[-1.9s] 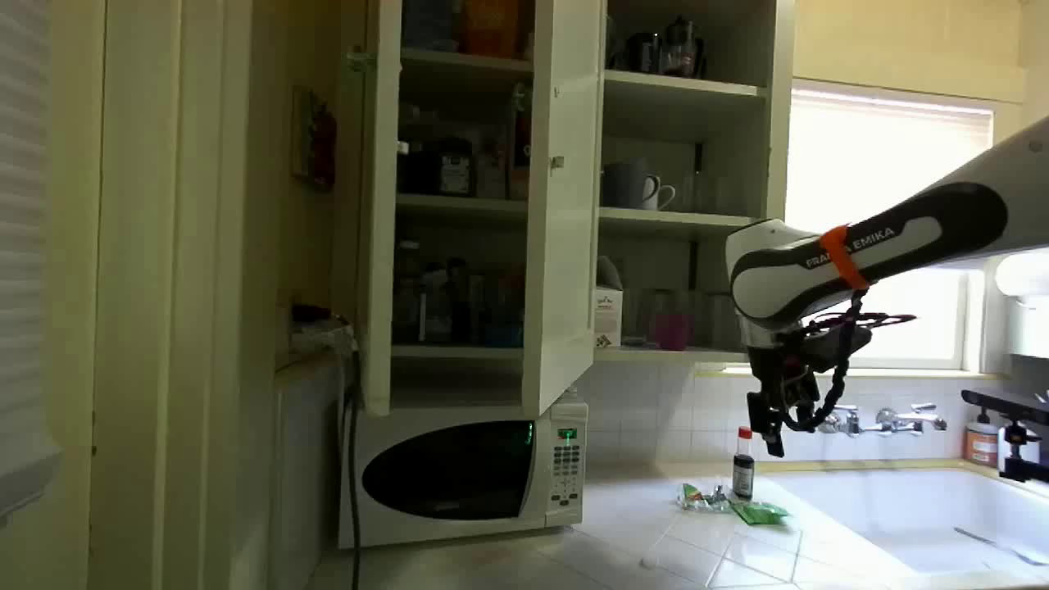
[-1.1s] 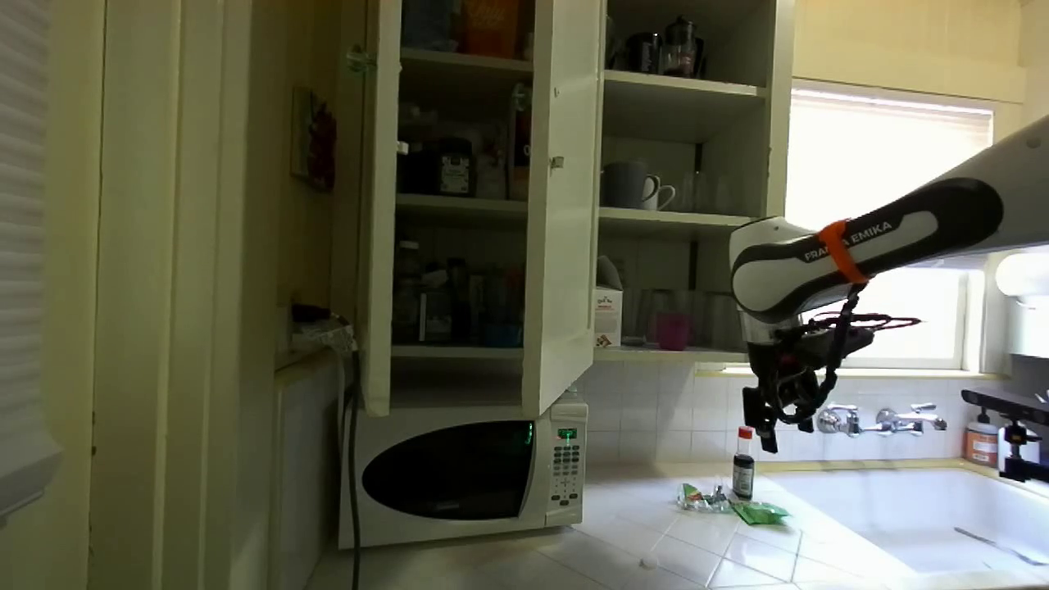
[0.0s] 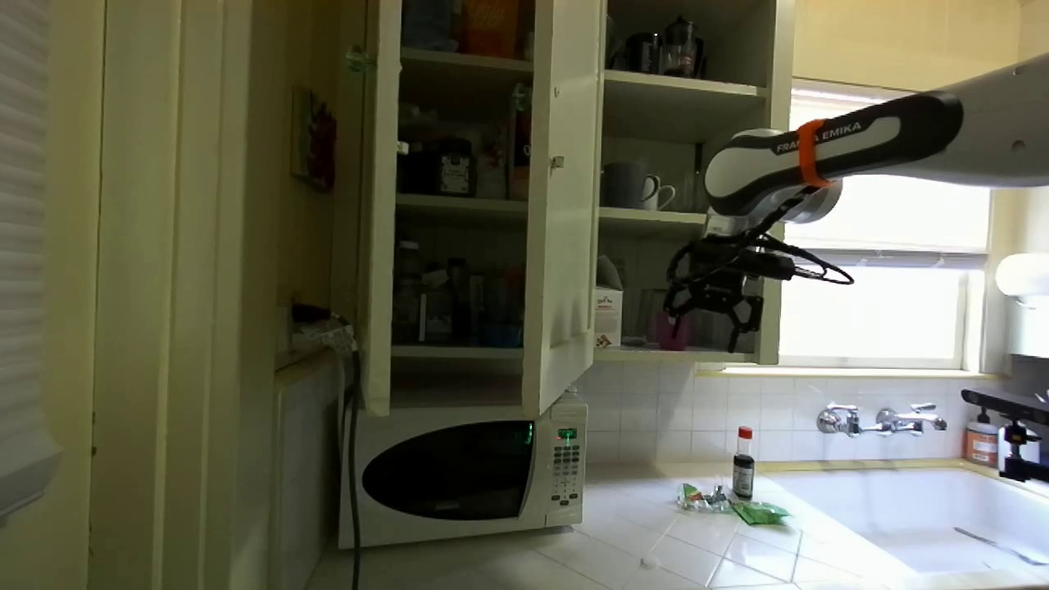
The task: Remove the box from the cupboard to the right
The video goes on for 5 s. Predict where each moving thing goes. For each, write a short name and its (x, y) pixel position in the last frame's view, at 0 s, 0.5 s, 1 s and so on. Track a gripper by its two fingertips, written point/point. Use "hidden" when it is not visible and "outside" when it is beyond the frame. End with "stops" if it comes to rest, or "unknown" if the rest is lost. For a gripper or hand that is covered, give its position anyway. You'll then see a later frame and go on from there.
gripper: (730, 351)/(677, 340) (724, 335)/(676, 317) (702, 324)/(664, 299) (668, 309)/(645, 279) (644, 307)/(627, 275) (639, 308)/(624, 276) (628, 311)/(614, 280) (624, 314)/(609, 284) (623, 321)/(604, 293) (624, 321)/(605, 295) (616, 308)/(608, 297)

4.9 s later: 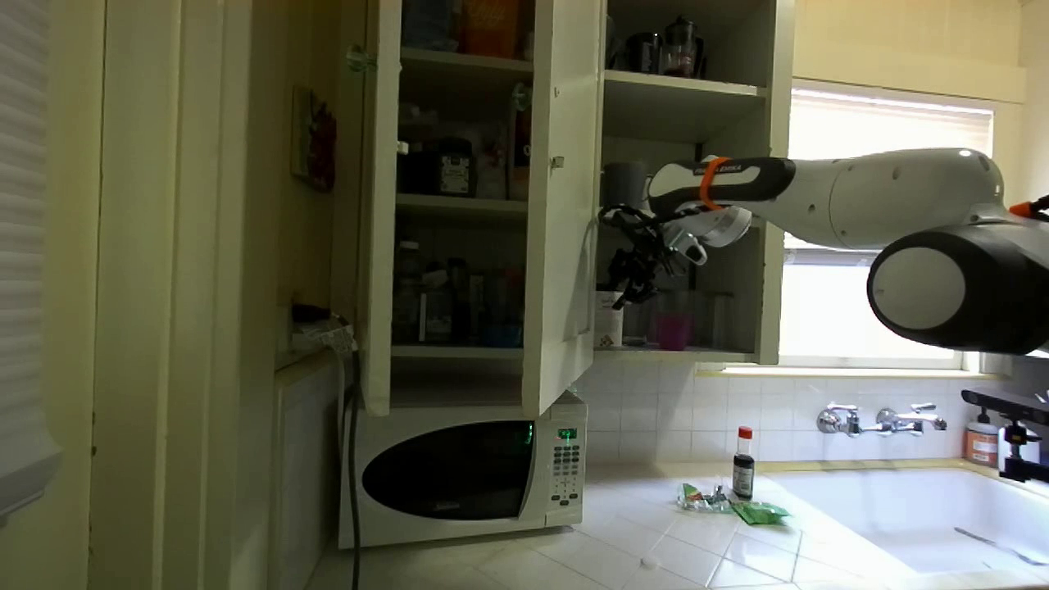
white and orange cardboard box: (601, 318) (603, 318) (605, 318) (601, 317) (602, 314) (611, 309) (627, 315) (651, 315) (677, 331) (703, 364) (711, 405)
gripper: (617, 310)/(607, 297) (612, 301)/(611, 298) (614, 301)/(614, 300) (610, 299)/(609, 298) (610, 294)/(609, 293) (618, 285)/(618, 284) (645, 291)/(644, 291) (674, 288)/(673, 287) (703, 296)/(702, 295) (729, 334)/(728, 333) (730, 379)/(729, 379)

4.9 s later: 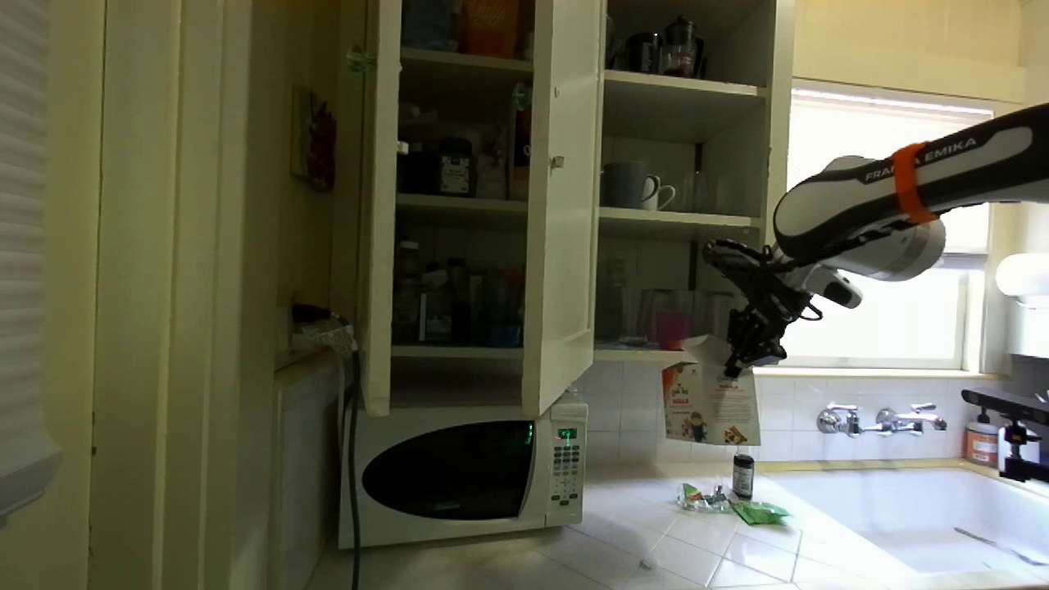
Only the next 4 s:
white and orange cardboard box: (711, 402) (711, 428) (706, 460) (699, 477) (686, 475) (664, 471) (654, 481) (653, 493) (652, 497)
gripper: (730, 374)/(730, 373) (727, 403)/(726, 402) (717, 438)/(717, 437) (712, 460)/(711, 459) (697, 453)/(696, 452) (671, 448)/(671, 447) (661, 461)/(660, 460) (655, 477)/(649, 462) (700, 470)/(676, 440)

